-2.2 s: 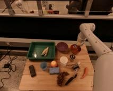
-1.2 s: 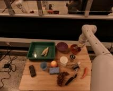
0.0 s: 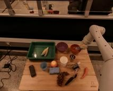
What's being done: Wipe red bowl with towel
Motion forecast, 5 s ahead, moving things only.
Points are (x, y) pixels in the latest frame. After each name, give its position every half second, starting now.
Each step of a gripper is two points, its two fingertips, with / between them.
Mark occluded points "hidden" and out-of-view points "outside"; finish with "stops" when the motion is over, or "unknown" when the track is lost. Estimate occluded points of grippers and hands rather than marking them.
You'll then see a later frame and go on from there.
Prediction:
small blue towel: (79, 48) (77, 49) (76, 50) (75, 51) (73, 49) (70, 48) (75, 47) (77, 48) (80, 48) (77, 48) (74, 49)
robot's right gripper: (81, 48)/(80, 45) (81, 50)/(80, 47) (80, 51)/(79, 49) (77, 50)/(77, 48) (75, 49)/(74, 47) (72, 47)/(71, 45) (74, 47)/(73, 44) (78, 46)/(77, 44) (82, 48)/(82, 45) (82, 49)/(82, 47) (77, 49)/(77, 47)

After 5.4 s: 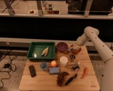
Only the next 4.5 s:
small blue towel: (71, 49) (71, 48) (73, 48) (75, 49) (75, 50) (75, 50) (73, 49) stops
robot's right gripper: (73, 49)/(73, 46) (72, 47)/(71, 45) (75, 46)/(74, 44) (78, 48)/(78, 46) (79, 50)/(78, 47) (76, 50)/(76, 47) (74, 49)/(74, 47) (75, 52)/(73, 45) (76, 52)/(73, 44) (76, 52)/(73, 44)

